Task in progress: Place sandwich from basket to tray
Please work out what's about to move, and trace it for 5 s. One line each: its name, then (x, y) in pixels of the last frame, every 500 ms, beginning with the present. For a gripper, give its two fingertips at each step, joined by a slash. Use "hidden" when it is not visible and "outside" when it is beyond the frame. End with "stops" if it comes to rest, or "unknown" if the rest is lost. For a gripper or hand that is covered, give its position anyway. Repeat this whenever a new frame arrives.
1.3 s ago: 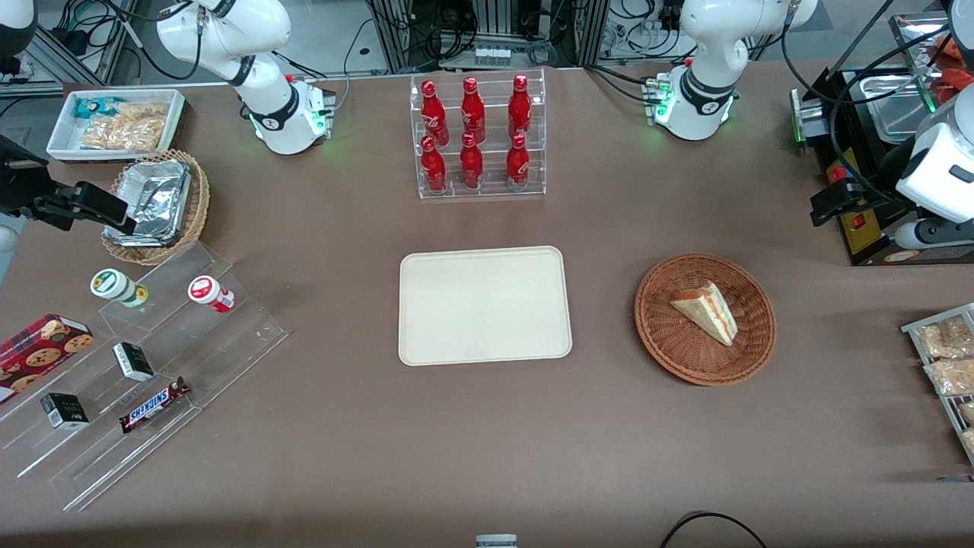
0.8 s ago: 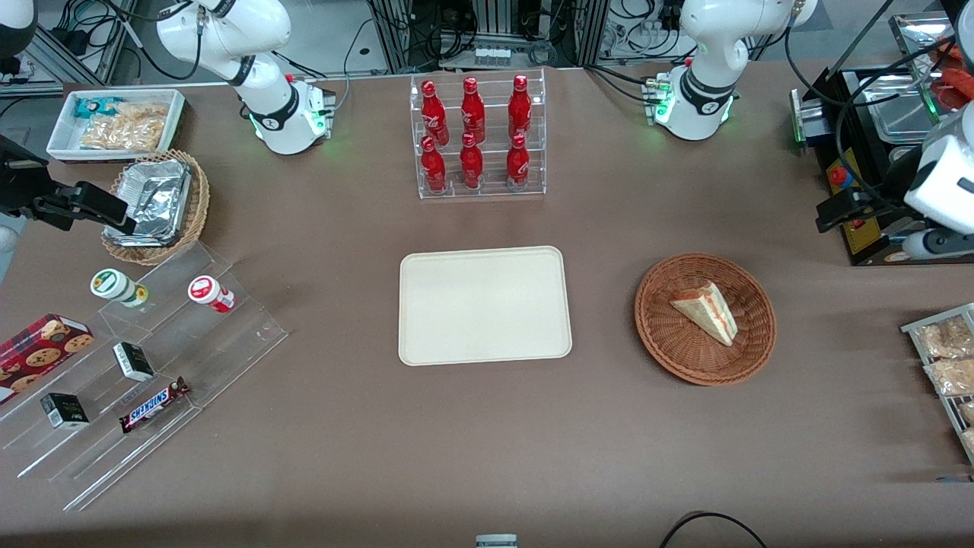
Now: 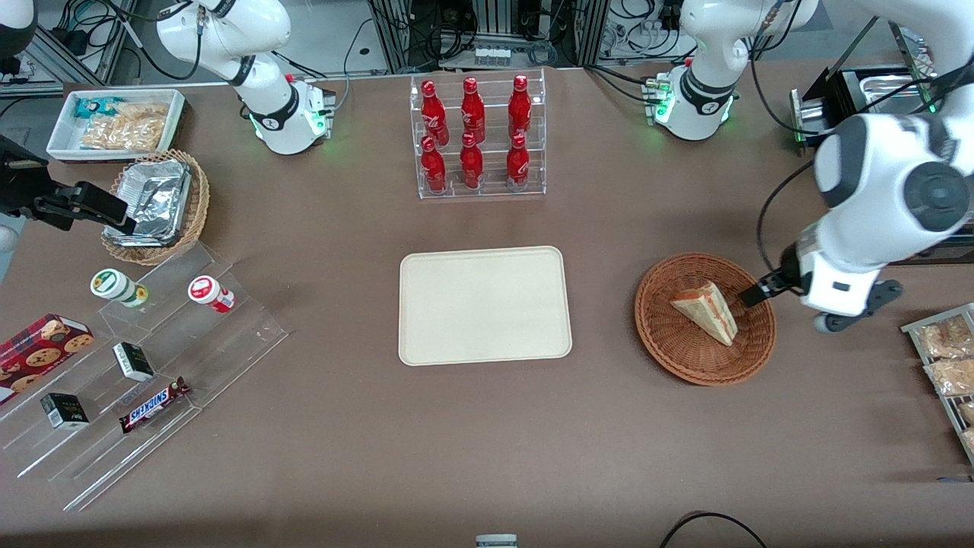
triangular sandwich: (706, 311) (706, 311) (706, 311) (706, 312) (720, 308) (684, 306) (602, 309) (521, 311) (493, 308) (487, 303) (482, 300)
gripper: (746, 300)/(786, 275) (709, 299)/(738, 269) (699, 308)/(724, 278) (690, 316)/(712, 291) (710, 305)/(719, 294) (672, 284)/(680, 279) (542, 275)/(551, 272) (500, 287)/(508, 286) (484, 281)/(491, 281) (468, 289)/(501, 288) (503, 286)/(548, 274)

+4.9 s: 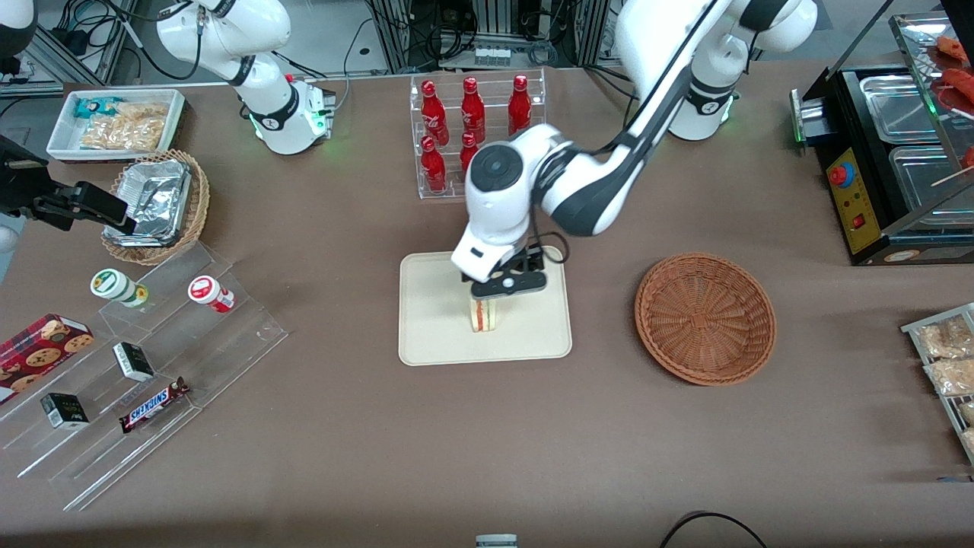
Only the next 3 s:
gripper: (482, 285)/(526, 277) (596, 266)/(642, 242) (704, 252)/(755, 228) (774, 233)/(830, 214) (795, 227)/(851, 208) (819, 214)/(877, 207) (835, 211)/(899, 207)

